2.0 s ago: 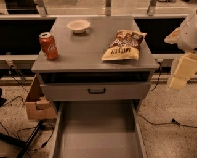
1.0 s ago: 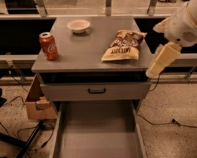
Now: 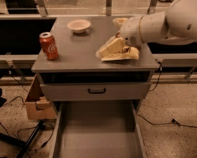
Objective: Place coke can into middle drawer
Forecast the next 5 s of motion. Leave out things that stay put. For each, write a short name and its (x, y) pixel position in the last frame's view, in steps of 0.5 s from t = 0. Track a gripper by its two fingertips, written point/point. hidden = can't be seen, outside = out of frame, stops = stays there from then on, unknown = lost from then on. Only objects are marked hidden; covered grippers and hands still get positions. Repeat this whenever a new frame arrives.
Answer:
red coke can: (49, 46) (49, 46) (49, 46) (49, 46) (49, 46) (49, 46) (49, 46) (49, 46) (48, 45) (46, 42) (44, 35)
robot gripper: (97, 55)/(114, 21) (92, 52)/(110, 19) (87, 49)/(106, 17) (76, 50)/(96, 21) (66, 51)/(85, 25) (56, 52)/(75, 28) (50, 53)/(67, 31) (44, 52)/(57, 35) (42, 50)/(52, 37) (40, 45)/(50, 35) (39, 40)/(48, 28)

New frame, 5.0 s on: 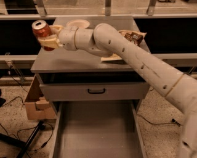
red coke can: (44, 35) (51, 40) (69, 56) (87, 78) (98, 94) (100, 97) (102, 99) (99, 105) (97, 111) (95, 114) (93, 117)
robot gripper: (39, 40)/(48, 28) (46, 46)/(55, 31) (63, 62)/(72, 46) (82, 84)/(92, 70) (93, 99)/(103, 88) (94, 101)/(105, 91) (96, 103)/(106, 94) (94, 109)/(103, 100) (93, 115)/(102, 106) (91, 118)/(99, 109) (89, 120)/(97, 112)

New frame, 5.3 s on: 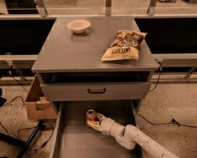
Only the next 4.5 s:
red coke can: (91, 119) (92, 121) (92, 122) stops
robot gripper: (87, 122)/(95, 114) (86, 126)/(97, 111) (85, 130)/(98, 109) (84, 132)/(99, 107) (85, 134)/(98, 107) (93, 134)/(100, 106) (100, 134)/(103, 105) (108, 136)/(108, 105) (118, 138)/(114, 106) (128, 140)/(120, 108)

